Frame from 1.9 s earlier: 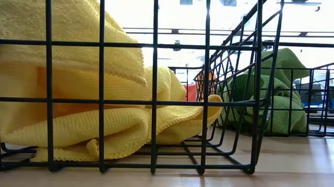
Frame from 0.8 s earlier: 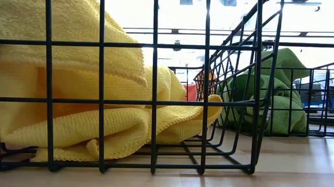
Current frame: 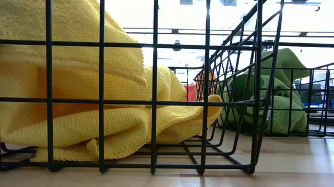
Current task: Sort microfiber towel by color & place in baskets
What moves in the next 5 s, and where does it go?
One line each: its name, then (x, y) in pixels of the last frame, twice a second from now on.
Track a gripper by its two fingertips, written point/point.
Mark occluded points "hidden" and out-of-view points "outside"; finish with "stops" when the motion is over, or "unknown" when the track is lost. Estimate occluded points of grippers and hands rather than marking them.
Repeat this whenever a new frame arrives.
robot's left gripper: outside (82, 9)/(82, 9) (47, 43)/(49, 43) (69, 8)/outside (124, 1)/outside (143, 41)/(151, 38) (146, 63)/(152, 59) (148, 55)/(156, 50) (151, 57)/(158, 53) (150, 85)/(158, 83) (150, 112)/(158, 112)
robot's right gripper: outside outside outside outside/(225, 2) outside/(221, 11) outside/(212, 10) outside/(212, 13) (210, 11)/(218, 19) (205, 12)/(210, 23) stops

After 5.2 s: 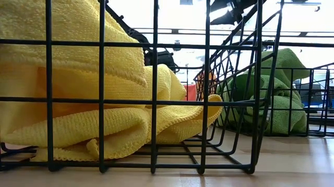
orange microfiber towel: hidden (150, 74) (100, 42) hidden hidden hidden hidden hidden hidden hidden hidden
robot's left gripper: (150, 113)/(153, 114) (151, 42)/(151, 42) (105, 4)/(105, 4) (75, 19)/(75, 19) (50, 51)/(53, 51) (83, 38)/(89, 37) (116, 36)/(122, 32) (114, 30)/(114, 30) (99, 47)/(99, 47) stops
robot's right gripper: (205, 14)/(210, 23) (204, 10)/(209, 19) (204, 6)/(208, 15) (204, 10)/(209, 20) (204, 7)/(208, 18) outside/(204, 9) outside/(204, 12) outside outside (221, 1)/(221, 1) outside

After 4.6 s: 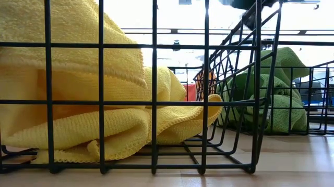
robot's left gripper: (97, 48)/(97, 48) (97, 48)/(97, 48) (97, 48)/(97, 48) (97, 48)/(97, 48) (95, 41)/(95, 41) (90, 27)/(90, 27) (91, 28)/(91, 28) (92, 42)/(92, 42) stops
robot's right gripper: (231, 5)/(231, 5) outside (262, 30)/(262, 30) (261, 42)/(261, 42) (265, 35)/(265, 35) (265, 38)/(265, 38) (265, 39)/(265, 39) (265, 46)/(265, 46) stops

